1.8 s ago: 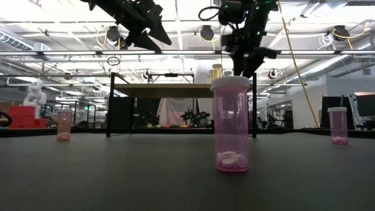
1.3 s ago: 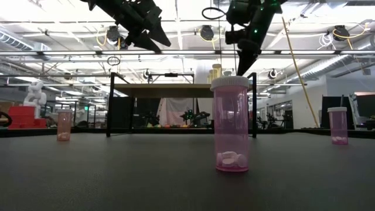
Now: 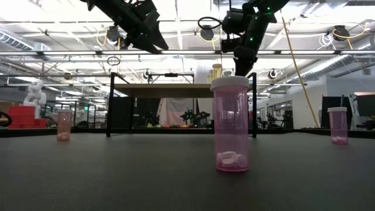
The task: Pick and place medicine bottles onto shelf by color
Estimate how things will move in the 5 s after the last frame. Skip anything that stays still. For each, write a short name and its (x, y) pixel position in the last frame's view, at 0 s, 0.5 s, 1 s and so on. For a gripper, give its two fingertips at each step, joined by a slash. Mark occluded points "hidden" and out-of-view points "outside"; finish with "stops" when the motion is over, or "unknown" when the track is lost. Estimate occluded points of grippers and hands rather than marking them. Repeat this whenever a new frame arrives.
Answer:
blue pill bottle: hidden hidden hidden (229, 36) (219, 1) hidden hidden hidden hidden (235, 127) (243, 134)
yellow pill bottle: (217, 74) (217, 74) (217, 73) (223, 87) (232, 125) stops
left gripper: (160, 53)/(168, 48) (161, 53)/(169, 47) (158, 46)/(168, 40) (174, 25)/(180, 14) (192, 1)/(193, 0) outside outside outside outside (197, 14)/(200, 5) (197, 30)/(202, 16)
right gripper: (238, 84)/(235, 82) (237, 86)/(234, 83) (237, 79)/(234, 77) (224, 35)/(221, 31) (222, 6)/(219, 2) outside outside outside outside (221, 19)/(215, 6) (216, 35)/(216, 20)

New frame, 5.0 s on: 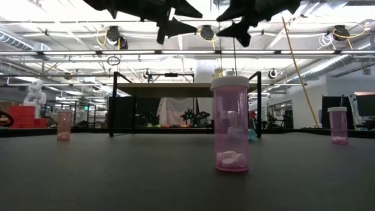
blue pill bottle: (243, 134) (243, 134) (243, 134) (243, 134) (243, 134) (243, 134) (241, 134) hidden (227, 4) hidden hidden
left gripper: (197, 30)/(202, 16) (215, 13)/(217, 6) (217, 14)/(219, 10) (194, 47)/(198, 42) (174, 75)/(178, 70) (161, 79)/(165, 77) (161, 79)/(164, 77) (160, 79)/(163, 76) (202, 21)/(202, 14) outside outside
right gripper: (216, 35)/(216, 20) (224, 21)/(224, 7) (240, 32)/(241, 19) (263, 77)/(263, 68) (266, 113)/(262, 108) (249, 139)/(243, 132) (246, 138)/(242, 134) (242, 103)/(239, 99) (230, 25)/(229, 19) outside outside

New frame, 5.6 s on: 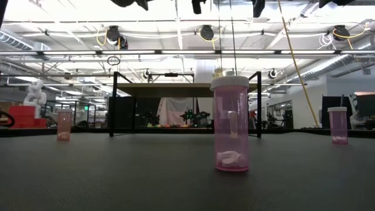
blue pill bottle: hidden hidden hidden (224, 0) (223, 12) (222, 20) (221, 21) (222, 23) (226, 33) (237, 63) (236, 71)
left gripper: outside outside outside (219, 1)/(219, 0) (226, 9)/(225, 3) (227, 13)/(228, 7) (227, 13)/(228, 8) (224, 23)/(227, 12) (219, 39)/(226, 21) (213, 53)/(221, 33) (213, 53)/(221, 33)
right gripper: outside outside outside (232, 6)/(232, 0) (230, 8)/(229, 2) (222, 11)/(221, 5) (222, 11)/(221, 6) (223, 14)/(221, 9) (227, 25)/(224, 21) (236, 56)/(234, 54) (235, 64)/(232, 62)

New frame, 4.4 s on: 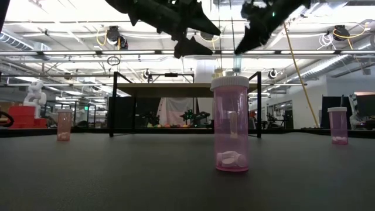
blue pill bottle: (237, 62) (236, 70) (236, 73) (236, 75) stops
yellow pill bottle: (233, 125) (233, 125) (233, 125) (233, 125) (233, 125) (233, 125) (233, 125) (233, 125) (233, 125) (234, 125) (236, 116)
left gripper: (213, 53)/(221, 33) (213, 53)/(221, 33) (213, 53)/(221, 33) (213, 53)/(221, 33) (221, 57)/(228, 39) (231, 105)/(243, 95) (230, 117)/(242, 110) (229, 120)/(242, 113) (228, 124)/(240, 118) (230, 122)/(238, 118) (233, 108)/(240, 103)
right gripper: (236, 55)/(234, 52) (235, 64)/(233, 62) (235, 63)/(231, 59) (235, 61)/(230, 57) (240, 38)/(237, 30) (248, 26)/(246, 17) (248, 25)/(246, 16) (249, 25)/(247, 16) (249, 23)/(247, 14) (252, 21)/(250, 11) (253, 22)/(252, 11)

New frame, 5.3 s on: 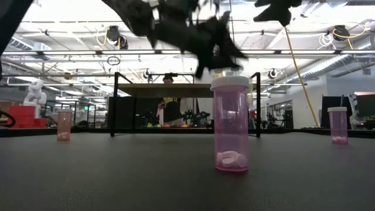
yellow pill bottle: (244, 91) (244, 135) (244, 135) (245, 135) (246, 135) (249, 136) (252, 136) (252, 136) (254, 136) (257, 136) (261, 136)
left gripper: (242, 68)/(248, 58) (214, 35)/(220, 23) (225, 107)/(234, 99) (230, 136)/(240, 130) (232, 138)/(240, 133) (235, 117)/(242, 112) (240, 93)/(247, 85) (245, 112)/(255, 105) (257, 141)/(259, 135) (252, 108)/(254, 103) (247, 75)/(249, 70)
right gripper: (253, 20)/(254, 5) (257, 16)/(255, 2) (261, 39)/(258, 21) (263, 47)/(259, 27) (262, 43)/(259, 24) (265, 45)/(262, 27) (270, 49)/(267, 31) (271, 49)/(269, 31) (272, 48)/(270, 29) (275, 46)/(273, 26) (278, 44)/(275, 24)

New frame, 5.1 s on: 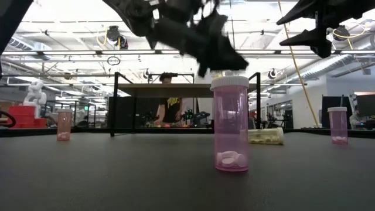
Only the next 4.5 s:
yellow pill bottle: (262, 136) (262, 136) (262, 135) (265, 117) (250, 45) hidden hidden hidden hidden hidden
left gripper: (246, 69)/(248, 64) (262, 135)/(266, 131) (255, 142)/(259, 138) (259, 122)/(262, 117) (246, 52)/(250, 47) (226, 0)/(228, 0) outside outside outside outside
right gripper: (279, 44)/(276, 23) (278, 49)/(274, 26) (278, 47)/(275, 25) (279, 45)/(275, 23) (275, 25)/(273, 0) (264, 0)/(264, 0) outside outside outside outside

